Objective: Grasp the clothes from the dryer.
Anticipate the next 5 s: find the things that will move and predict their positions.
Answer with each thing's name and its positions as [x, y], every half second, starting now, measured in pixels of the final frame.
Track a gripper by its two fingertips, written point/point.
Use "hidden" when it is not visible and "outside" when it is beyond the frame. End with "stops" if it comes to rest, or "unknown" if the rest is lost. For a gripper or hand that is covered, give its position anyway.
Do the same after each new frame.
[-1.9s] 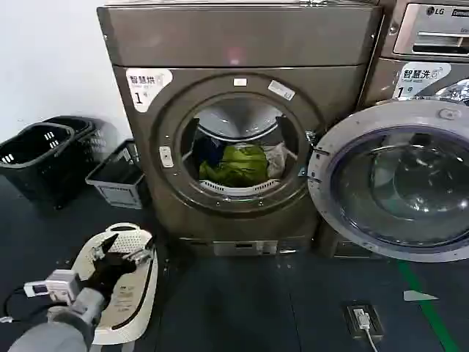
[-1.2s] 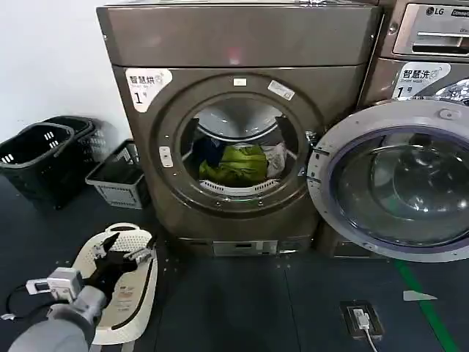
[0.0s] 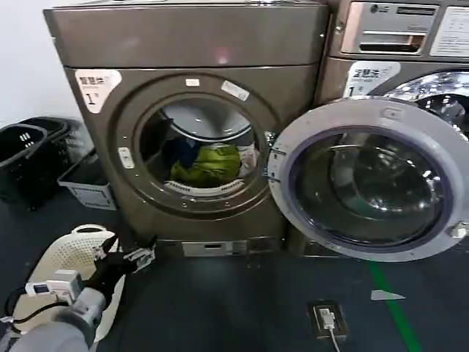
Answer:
green garment: [208, 166] [200, 166] [191, 166] [191, 167] [192, 172] [191, 178] [190, 185] [188, 191] [188, 198] stops
robot's left gripper: [128, 229]/[157, 229] [129, 229]/[158, 230] [130, 229]/[159, 230] [130, 228]/[159, 229] [130, 228]/[159, 229] [130, 228]/[160, 229] [132, 228]/[161, 229] [132, 229]/[161, 229] [132, 228]/[161, 229] [142, 224]/[170, 225] [153, 209]/[180, 209]

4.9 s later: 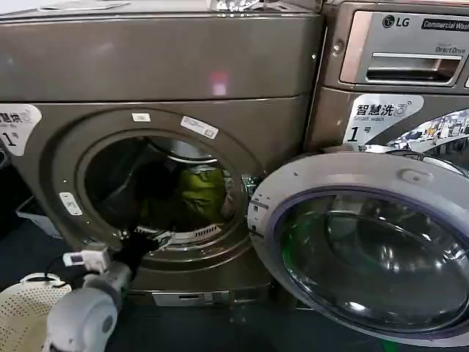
robot's left gripper: [150, 212]/[177, 213] [168, 193]/[192, 194] [181, 175]/[203, 175] [187, 158]/[208, 158] [190, 152]/[210, 152] [194, 150]/[213, 150] [206, 152]/[223, 158] [216, 169]/[229, 180] [218, 186]/[225, 202] [211, 204]/[213, 222] [205, 218]/[205, 236]

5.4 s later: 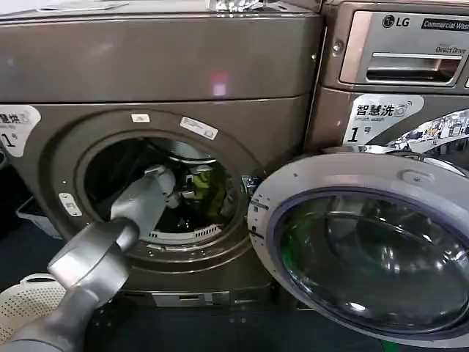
green garment: [188, 199] [188, 199] [188, 198] [190, 197] [192, 194] [196, 190] [197, 185] [198, 182] stops
robot's left gripper: [205, 226]/[204, 238] [204, 230]/[204, 230] [204, 230]/[204, 230] [214, 214]/[214, 214] [226, 183]/[226, 183] [219, 147]/[219, 147] [205, 127]/[205, 127] [184, 124]/[184, 124] [182, 130]/[182, 130] [181, 133]/[181, 133] [181, 133]/[181, 133]

